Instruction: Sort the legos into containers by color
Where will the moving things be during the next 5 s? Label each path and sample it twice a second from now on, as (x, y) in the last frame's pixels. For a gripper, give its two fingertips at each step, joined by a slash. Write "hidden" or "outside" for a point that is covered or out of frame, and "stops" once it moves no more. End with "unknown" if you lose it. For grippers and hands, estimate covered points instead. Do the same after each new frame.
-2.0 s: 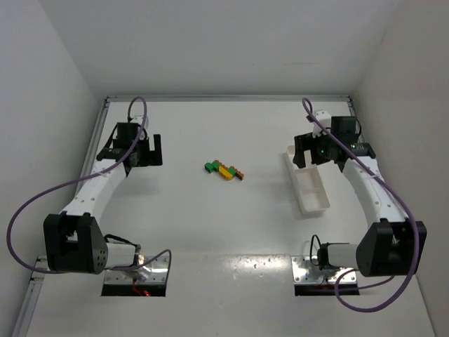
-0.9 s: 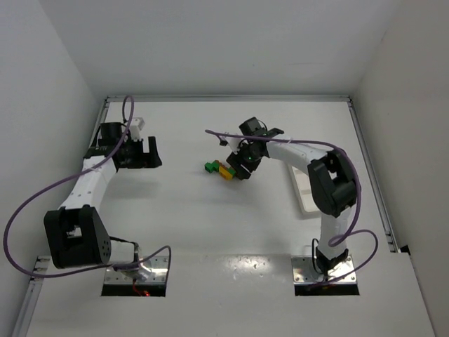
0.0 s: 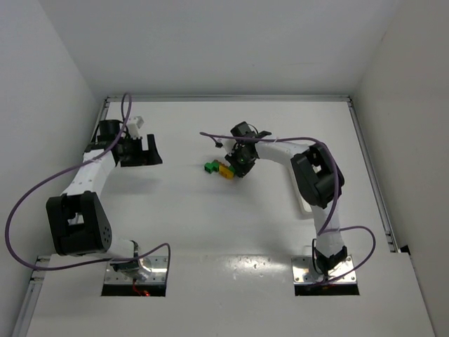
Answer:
green square lego brick: (209, 167) (205, 164) (193, 165) (191, 167) (201, 171) (232, 169) (288, 150) (303, 155) (300, 162) stops
green square lego brick: (216, 165) (212, 162) (198, 163) (196, 162) (216, 148) (262, 129) (326, 127) (342, 136) (325, 142) (317, 135) (290, 131)
green square lego brick: (232, 169) (230, 166) (218, 166) (216, 166) (235, 153) (276, 139) (333, 142) (346, 153) (334, 160) (328, 153) (305, 146)
yellow rounded lego brick: (226, 172) (223, 169) (211, 170) (209, 169) (228, 155) (269, 139) (326, 141) (340, 151) (326, 157) (319, 150) (295, 144)
brown flat lego plate: (222, 165) (219, 162) (205, 163) (204, 162) (224, 148) (268, 131) (329, 133) (344, 141) (330, 147) (322, 140) (297, 134)
robot's left gripper: (141, 163)/(161, 161) (163, 160)/(176, 161) (187, 170)/(195, 168) (191, 172)/(194, 171) (191, 180)/(193, 179) (222, 166)/(227, 170) (287, 151)/(291, 156) (300, 155)/(305, 159) (298, 149)/(310, 157) (288, 113)/(296, 119) (280, 128)/(282, 131)
robot's right gripper: (240, 175)/(241, 173) (237, 168)/(239, 166) (221, 170)/(223, 167) (223, 168)/(225, 166) (233, 165)/(235, 163) (288, 136)/(291, 134) (336, 155)/(339, 155) (346, 166)/(349, 166) (333, 172)/(337, 172) (328, 163)/(331, 163) (305, 154)/(307, 152)

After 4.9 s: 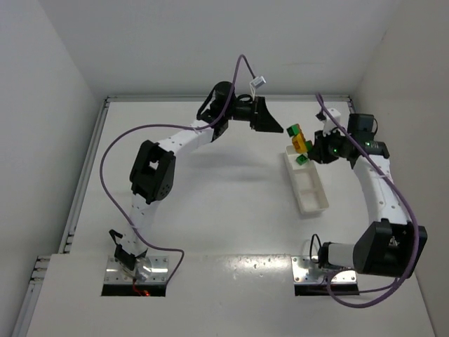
green square lego brick: (293, 131) (272, 131) (265, 145) (243, 139) (240, 140) (239, 138) (234, 138) (231, 134) (229, 143) stops
green square lego brick: (309, 146) (289, 143) (280, 157) (260, 149) (256, 150) (255, 149) (250, 148) (250, 144) (246, 156) stops
yellow rounded lego brick: (299, 144) (280, 143) (273, 156) (251, 149) (248, 150) (247, 149) (242, 149) (241, 145) (238, 155) stops
brown flat lego plate: hidden hidden (290, 135) (293, 148) (299, 173) (300, 179) (305, 183) stops
brown flat lego plate: (300, 134) (279, 133) (271, 146) (249, 140) (246, 140) (246, 139) (240, 139) (238, 134) (235, 144) stops
robot's left gripper: (280, 127)/(283, 129) (269, 131)/(272, 132) (262, 146)/(264, 145) (240, 139)/(242, 140) (237, 139)/(239, 140) (237, 138)/(239, 139) (232, 138)/(234, 138) (230, 135)/(230, 135) (228, 143)/(227, 144) stops
robot's right gripper: (309, 155)/(312, 154) (292, 151)/(294, 149) (292, 140)/(295, 138) (294, 152)/(297, 150) (303, 181)/(305, 180) (302, 184)/(308, 181) (297, 172)/(306, 165) (262, 161)/(269, 154) (255, 151)/(257, 147) (252, 154)/(254, 151) (249, 151)/(250, 151)

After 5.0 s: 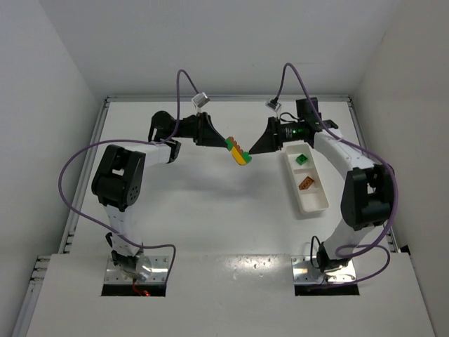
green square lego brick: (229, 143) (230, 142) (230, 141) (229, 150) (241, 149) (269, 151) (299, 147) (301, 158) (297, 164) stops
green square lego brick: (246, 157) (246, 156) (248, 153) (263, 139) (273, 133) (301, 130) (314, 134) (315, 137) (304, 139) (265, 136) (259, 133)
yellow rounded lego brick: (239, 157) (239, 156) (240, 153) (255, 139) (266, 132) (293, 127) (307, 130) (308, 134) (296, 136) (257, 136) (252, 133)
brown flat lego plate: (236, 145) (236, 144) (238, 141) (252, 127) (264, 121) (296, 115) (311, 118) (312, 122) (299, 124) (255, 124) (249, 121)
robot's left gripper: (229, 145)/(228, 145) (230, 144)/(229, 143) (230, 142)/(229, 142) (229, 152)/(227, 151) (232, 150)/(232, 151) (269, 152)/(273, 154) (296, 146)/(299, 148) (298, 154)/(304, 157) (279, 138)/(284, 140) (248, 138)/(246, 137) (248, 140)/(246, 137)
robot's right gripper: (249, 151)/(250, 151) (248, 154)/(247, 154) (246, 154)/(246, 154) (260, 140)/(259, 140) (270, 133)/(270, 133) (303, 127)/(308, 126) (315, 133)/(320, 133) (317, 136)/(322, 136) (309, 137)/(312, 137) (267, 134)/(267, 134) (260, 131)/(260, 131)

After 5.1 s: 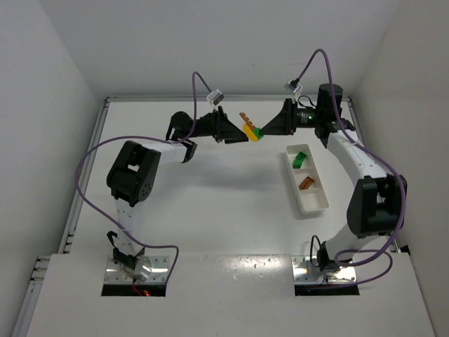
green square lego brick: (258, 133) (257, 131) (256, 130) (253, 133) (258, 132) (280, 124) (299, 154) (308, 162) (300, 156) (293, 156) (293, 157)
yellow rounded lego brick: (250, 133) (250, 129) (249, 129) (246, 131) (241, 137) (241, 140) (238, 146) (238, 146) (237, 145) (236, 147) (237, 152)
brown flat lego plate: (248, 121) (249, 117) (247, 116) (244, 119) (239, 123) (238, 127) (236, 133) (235, 133) (234, 132) (234, 134) (235, 139)
robot's left gripper: (248, 138)/(246, 135) (246, 132)/(244, 129) (244, 135)/(242, 132) (243, 132)/(241, 130) (244, 127)/(243, 126) (242, 131)/(242, 131) (239, 134)/(239, 137) (238, 137)/(239, 139) (236, 135)/(238, 137) (237, 139)/(238, 141) (238, 144)/(238, 144)
robot's right gripper: (259, 131)/(259, 131) (258, 130)/(258, 131) (259, 126)/(259, 128) (254, 130)/(254, 132) (251, 132)/(252, 133) (281, 121)/(282, 123) (301, 163)/(306, 162) (306, 162)/(312, 162) (298, 153)/(308, 152) (289, 144)/(300, 142) (255, 146)/(259, 143)

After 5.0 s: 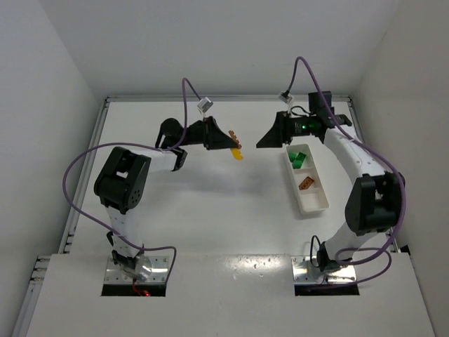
yellow rounded lego brick: (236, 152) (237, 148) (237, 144) (238, 143) (236, 142) (235, 143) (235, 145) (234, 157) (258, 171) (302, 180) (315, 191)
brown flat lego plate: (235, 139) (235, 135) (235, 131) (235, 130) (234, 129) (234, 132) (234, 135) (233, 129) (232, 132) (233, 147) (234, 151)
robot's left gripper: (238, 144)/(238, 144) (239, 139)/(238, 138) (239, 136)/(238, 135) (239, 135)/(238, 134) (239, 134)/(238, 133) (239, 133)/(238, 132) (237, 131)/(236, 130) (235, 127)/(235, 125) (228, 127)/(228, 126) (232, 137)/(235, 139) (235, 145)/(238, 148)
robot's right gripper: (257, 145)/(261, 142) (246, 152)/(249, 148) (241, 150)/(245, 148) (237, 147)/(238, 146) (236, 145)/(237, 144) (236, 148)/(237, 147) (237, 151)/(238, 150) (238, 161)/(239, 159) (267, 171)/(270, 168) (306, 184)/(312, 182) (318, 198)/(324, 195)

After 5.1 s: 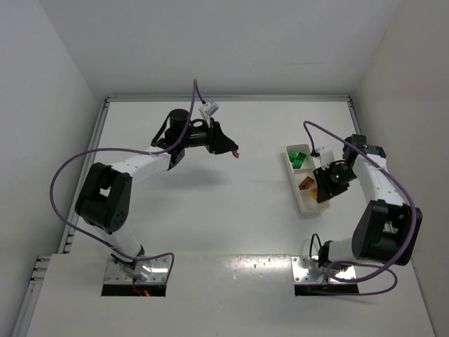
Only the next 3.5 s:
yellow rounded lego brick: (316, 194) (313, 201) stops
brown flat lego plate: (234, 152) (240, 152) (266, 163) (298, 177) (304, 182) (305, 184) stops
robot's left gripper: (235, 144)/(238, 147) (239, 142)/(242, 145) (279, 160)/(282, 164) (301, 171)/(304, 174) (309, 172)/(313, 176) (308, 167)/(316, 175) (242, 113)/(257, 120) (180, 145)/(201, 148)
robot's right gripper: (318, 201)/(324, 198) (315, 204)/(326, 197) (337, 159)/(357, 157) (342, 160)/(362, 163) (338, 163)/(358, 166) (332, 163)/(351, 165) (286, 146)/(303, 144) (245, 149)/(262, 145)

